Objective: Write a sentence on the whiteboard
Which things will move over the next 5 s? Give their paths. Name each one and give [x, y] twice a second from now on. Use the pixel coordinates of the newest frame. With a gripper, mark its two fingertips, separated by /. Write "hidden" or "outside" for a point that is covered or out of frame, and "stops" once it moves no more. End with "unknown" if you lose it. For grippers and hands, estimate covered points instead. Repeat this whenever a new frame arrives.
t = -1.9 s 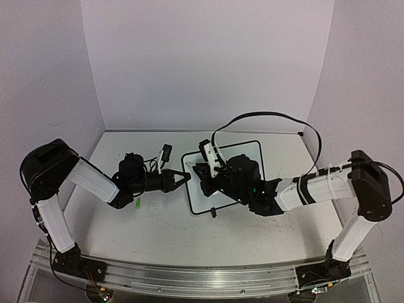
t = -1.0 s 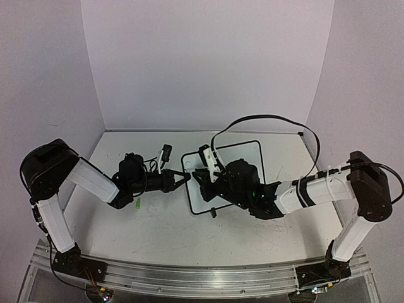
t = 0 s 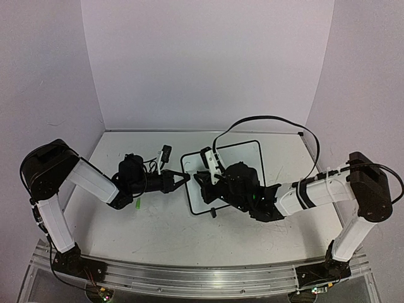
white marker with green tip: [198, 177] [201, 175] [204, 173] [205, 173] [205, 173] [205, 172] [205, 172] [205, 173] [206, 175] [207, 173] [208, 172]
robot's right gripper: [197, 175]/[198, 174] [198, 174]/[200, 173] [199, 173]/[201, 172] [208, 171]/[210, 170] [204, 170]/[206, 169] [203, 170]/[204, 169] [203, 170]/[204, 169] [203, 172]/[204, 171] [204, 173]/[206, 172] stops

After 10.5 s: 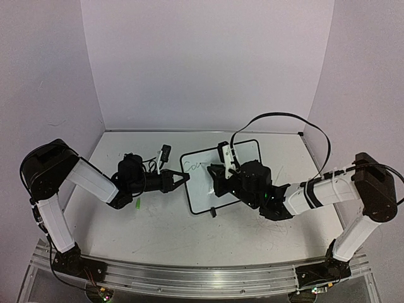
white marker with green tip: [211, 169] [211, 169] [211, 170] [211, 171] [222, 154] [222, 157] [219, 162] [217, 167] [216, 172] stops
robot's right gripper: [210, 167]/[212, 166] [209, 168]/[211, 167] [210, 169]/[211, 168] [209, 170]/[211, 169] [220, 162]/[222, 162] [218, 158]/[220, 157] [217, 160]/[218, 159] [215, 165]/[216, 164] [213, 171]/[214, 170] stops

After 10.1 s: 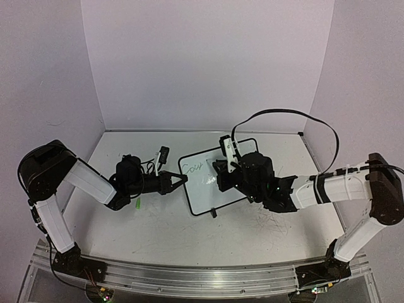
robot's right gripper: [215, 164]/[216, 163] [215, 164]/[217, 164] [214, 164]/[215, 164] [213, 165]/[215, 164] [212, 166]/[214, 166] [213, 169]/[214, 168] [214, 170]/[216, 169] [215, 165]/[216, 164] [215, 165]/[216, 164] [217, 169]/[219, 168] [223, 162]/[224, 161]

